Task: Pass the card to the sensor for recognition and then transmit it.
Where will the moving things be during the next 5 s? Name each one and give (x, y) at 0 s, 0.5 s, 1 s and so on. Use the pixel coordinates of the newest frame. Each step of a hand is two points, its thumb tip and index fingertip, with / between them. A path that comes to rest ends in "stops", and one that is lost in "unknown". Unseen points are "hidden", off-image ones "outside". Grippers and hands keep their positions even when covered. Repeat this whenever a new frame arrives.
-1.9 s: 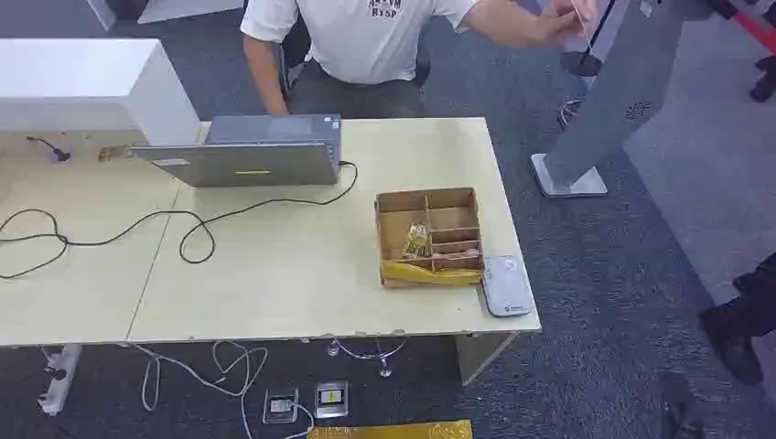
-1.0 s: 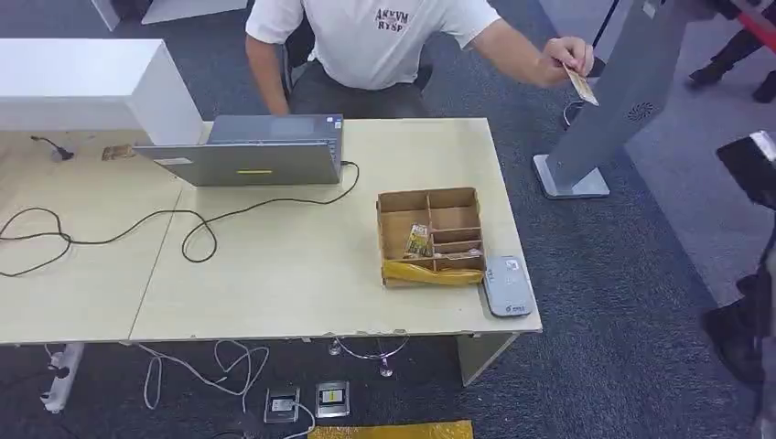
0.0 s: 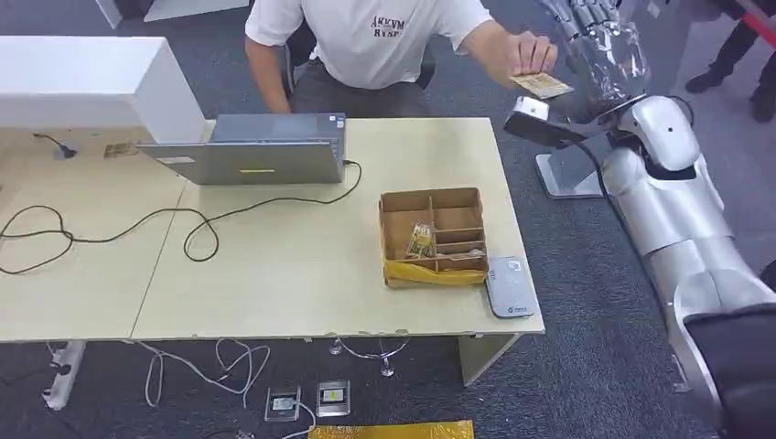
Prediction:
yellow printed card: (542, 85) (530, 91) (524, 94) (531, 115) (555, 169) (560, 215) (541, 235) (525, 255) (518, 269) (521, 273) (523, 273)
human hand on the left: (515, 80)/(525, 72) (509, 92)/(519, 84) (508, 101)/(520, 91) (507, 88)/(517, 75) (469, 106)/(483, 107) (441, 133)/(461, 147) (439, 138)/(461, 154) stops
right robot hand: (552, 104)/(543, 0) (532, 96)/(524, 40) (529, 90)/(519, 70) (538, 114)/(532, 101) (559, 172)/(556, 157) (565, 216)/(562, 202) (547, 234)/(542, 222) (530, 255)/(524, 244) (525, 267)/(517, 258) (528, 273)/(517, 263) (529, 275)/(516, 264)

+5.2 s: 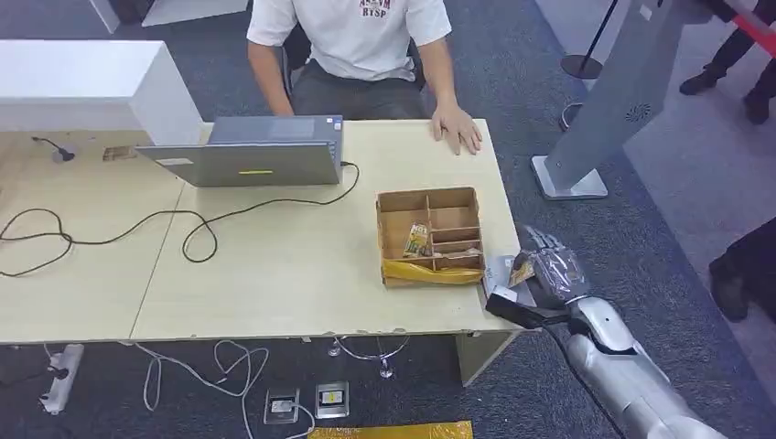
yellow printed card: (523, 273) (533, 249) (548, 158) (515, 85) (471, 83) (459, 96) (451, 81) (456, 105) (461, 130) stops
human hand on the left: (438, 138)/(457, 154) (438, 138)/(457, 153) (495, 85)/(510, 104) (487, 76)/(500, 96) (444, 85)/(460, 105) (441, 99)/(455, 110) (449, 79)/(461, 83) (458, 94)/(469, 99) (456, 120)/(468, 129) (443, 129)/(457, 146) (435, 133)/(453, 152)
right robot hand: (529, 274)/(515, 264) (538, 252)/(532, 238) (549, 166)/(540, 149) (523, 89)/(506, 70) (480, 86)/(462, 68) (466, 102)/(450, 72) (458, 109)/(450, 36) (466, 133)/(476, 53) (481, 177)/(490, 101) (495, 222)/(493, 147) (486, 263)/(476, 190)

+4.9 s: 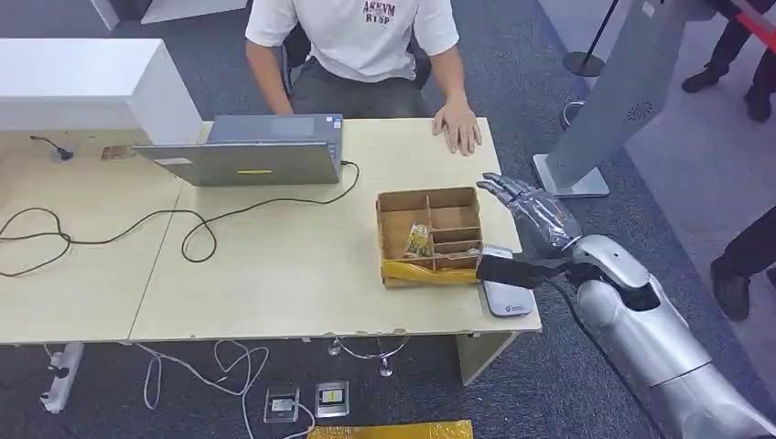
thin pale card: (455, 256) (455, 256) (455, 256) (455, 256) (455, 256) (455, 256) (455, 256) (454, 255) (456, 232) (463, 175) (463, 130)
human hand on the left: (435, 133)/(453, 152) (435, 133)/(453, 152) (435, 133)/(453, 152) (435, 133)/(453, 152) (435, 133)/(453, 152) (435, 133)/(453, 152) (435, 133)/(453, 152) (435, 133)/(453, 152) (438, 125)/(455, 144) (444, 104)/(460, 124) (442, 95)/(457, 119)
right robot hand: (487, 258)/(478, 184) (479, 280)/(470, 213) (468, 288)/(456, 225) (462, 286)/(446, 226) (461, 286)/(445, 227) (461, 285)/(445, 225) (460, 277)/(449, 230) (460, 263)/(457, 243) (463, 231)/(459, 221) (473, 167)/(465, 160) (471, 121)/(463, 113)

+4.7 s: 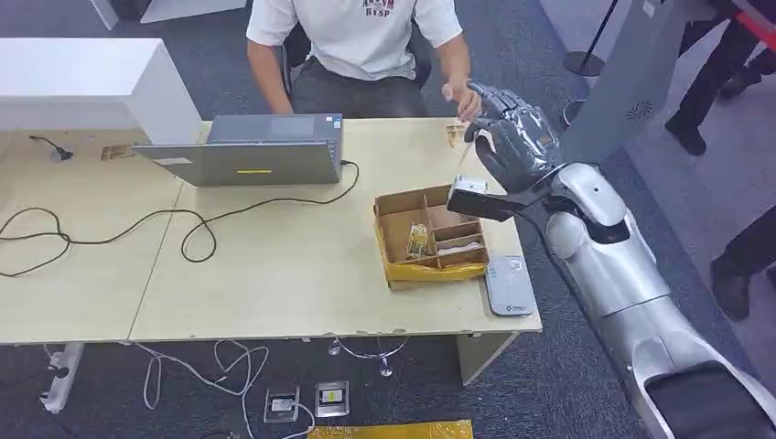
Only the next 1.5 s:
thin pale card: (466, 153) (462, 115) (431, 116) (430, 125)
human hand on the left: (446, 96)/(462, 116) (439, 95)/(454, 121) (429, 114)/(440, 127) (432, 124)/(442, 133)
right robot hand: (477, 142)/(468, 136) (467, 108)/(460, 98) (437, 109)/(430, 99) (436, 124)/(429, 106)

